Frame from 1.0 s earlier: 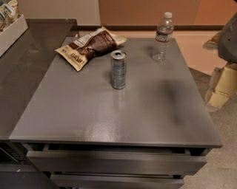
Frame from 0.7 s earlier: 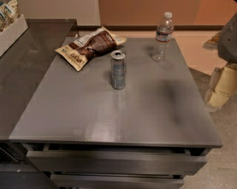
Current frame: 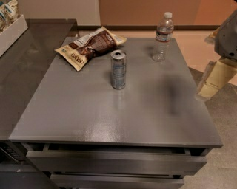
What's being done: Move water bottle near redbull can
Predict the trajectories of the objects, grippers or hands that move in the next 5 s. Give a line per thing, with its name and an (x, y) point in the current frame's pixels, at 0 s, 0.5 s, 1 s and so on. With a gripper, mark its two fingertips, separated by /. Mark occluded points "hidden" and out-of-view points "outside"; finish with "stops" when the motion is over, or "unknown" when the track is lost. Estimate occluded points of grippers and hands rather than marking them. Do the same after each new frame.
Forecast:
robot gripper: (200, 98)/(207, 40) (187, 81)/(204, 33) (177, 68)/(198, 32) (169, 56)/(189, 33) (164, 48)/(179, 32) (160, 44)/(172, 30) (156, 42)/(166, 29) (154, 40)/(163, 29) (156, 36)/(161, 30) (157, 37)/(162, 31) (157, 39)/(163, 32)

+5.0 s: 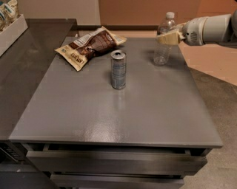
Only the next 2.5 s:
clear plastic water bottle: (165, 40) (160, 44) (154, 47) (146, 53) (140, 59) (138, 62)
robot gripper: (157, 39)/(163, 32) (152, 44)/(158, 35) (147, 49)/(153, 38) (139, 55)/(146, 42) (134, 61)/(140, 48) (132, 65)/(138, 51)

